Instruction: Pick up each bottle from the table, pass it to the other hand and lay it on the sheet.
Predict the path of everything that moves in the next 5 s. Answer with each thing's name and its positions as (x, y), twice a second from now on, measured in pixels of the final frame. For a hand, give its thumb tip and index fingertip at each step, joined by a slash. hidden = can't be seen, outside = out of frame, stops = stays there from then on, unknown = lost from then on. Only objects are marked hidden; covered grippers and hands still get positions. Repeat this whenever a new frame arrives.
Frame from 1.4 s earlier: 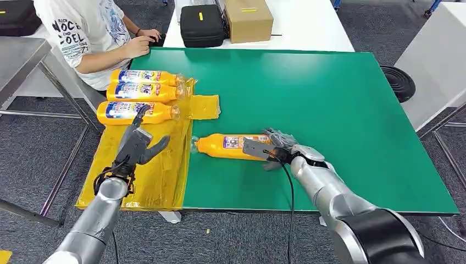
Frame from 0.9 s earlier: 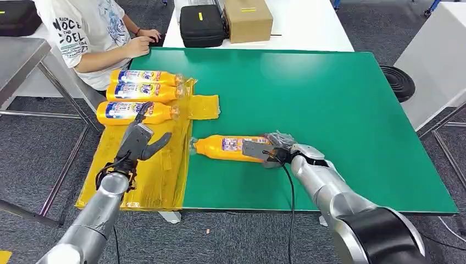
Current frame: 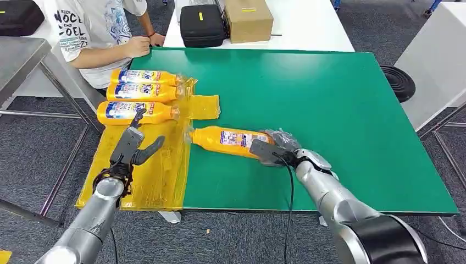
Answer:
orange detergent bottle: (232, 141) (248, 116) (230, 114) (206, 121) (197, 129) (194, 134) (189, 136) (188, 137) (184, 141) (181, 145) (179, 142)
left robot hand: (162, 138)/(143, 109) (142, 141)/(132, 120) (160, 144)/(159, 121) (184, 147)/(181, 121) (194, 150)/(187, 120) (198, 149)/(195, 106) (201, 148)/(192, 103) (203, 149)/(195, 104) (192, 152)/(199, 116) (184, 155)/(200, 124) (184, 149)/(194, 121)
right robot hand: (261, 161)/(262, 131) (265, 149)/(278, 119) (246, 151)/(262, 120) (224, 160)/(238, 127) (212, 168)/(227, 136) (207, 172)/(221, 140) (203, 175)/(218, 143) (200, 177)/(216, 144) (197, 182)/(212, 148) (195, 187)/(209, 152) (195, 184)/(204, 147)
human hand on the left: (146, 38)/(150, 42) (146, 38)/(150, 42) (146, 38)/(150, 42) (146, 38)/(150, 41) (146, 37)/(149, 41) (146, 37)/(149, 41) (145, 37)/(149, 40) (144, 36)/(148, 40) (136, 15)/(141, 22) outside outside
human hand on the right: (153, 41)/(157, 45) (153, 41)/(157, 45) (152, 41)/(157, 45) (152, 41)/(157, 45) (152, 41)/(157, 45) (153, 38)/(157, 42) (155, 22)/(160, 23) (162, 9)/(168, 10) (167, 5)/(173, 7) stops

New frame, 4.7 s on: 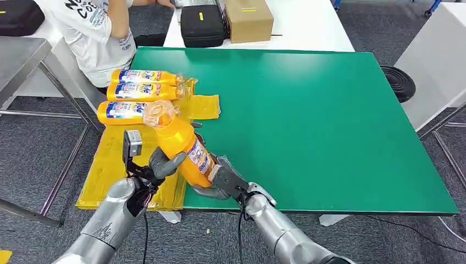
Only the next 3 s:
orange detergent bottle: (181, 145) (178, 139) (159, 130) (145, 105) (139, 103) (134, 122) (130, 142)
left robot hand: (184, 155)/(200, 125) (183, 144)/(190, 118) (169, 134)/(160, 116) (147, 99)/(144, 108) (136, 90)/(139, 116) (138, 110)/(137, 134) (139, 131)/(135, 153)
right robot hand: (194, 187)/(209, 153) (196, 182)/(200, 144) (225, 168)/(213, 131) (256, 163)/(252, 122) (269, 167)/(279, 123) (267, 171)/(284, 128) (266, 175)/(290, 134)
human hand on the right: (168, 5)/(175, 8) (168, 5)/(175, 8) (156, 31)/(163, 34) (151, 41)/(159, 44) stops

